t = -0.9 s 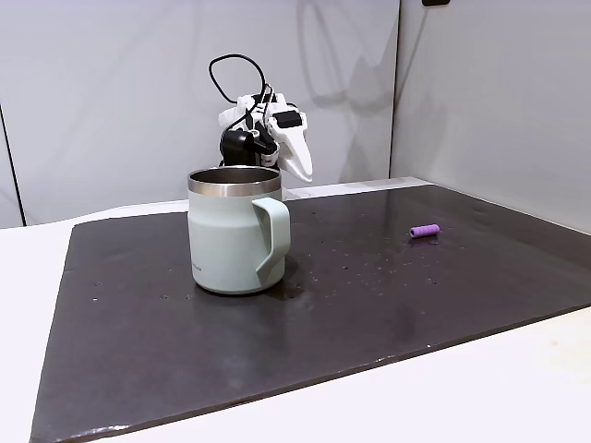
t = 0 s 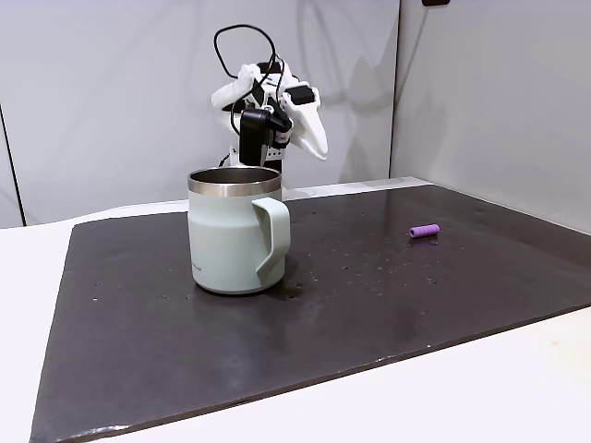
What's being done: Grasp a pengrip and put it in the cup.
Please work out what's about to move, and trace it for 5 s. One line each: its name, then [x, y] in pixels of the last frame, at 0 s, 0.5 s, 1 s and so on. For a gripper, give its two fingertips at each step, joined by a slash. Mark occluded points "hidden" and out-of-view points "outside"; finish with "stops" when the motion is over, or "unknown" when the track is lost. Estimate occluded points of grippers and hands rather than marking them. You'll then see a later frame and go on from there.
purple pen grip: [425, 231] [425, 231] [425, 231] [425, 231] [425, 231] [424, 230] [422, 229] [419, 201] [395, 139] [323, 103] [251, 102]
white robot gripper: [325, 158]/[321, 160] [348, 132]/[344, 136] [390, 137]/[372, 147] [425, 173]/[401, 176] [439, 216]/[413, 209] [440, 235]/[417, 226] [430, 232]/[416, 227] [423, 203]/[414, 200] [400, 140]/[390, 138] [326, 104]/[319, 102] [252, 103]/[251, 100]

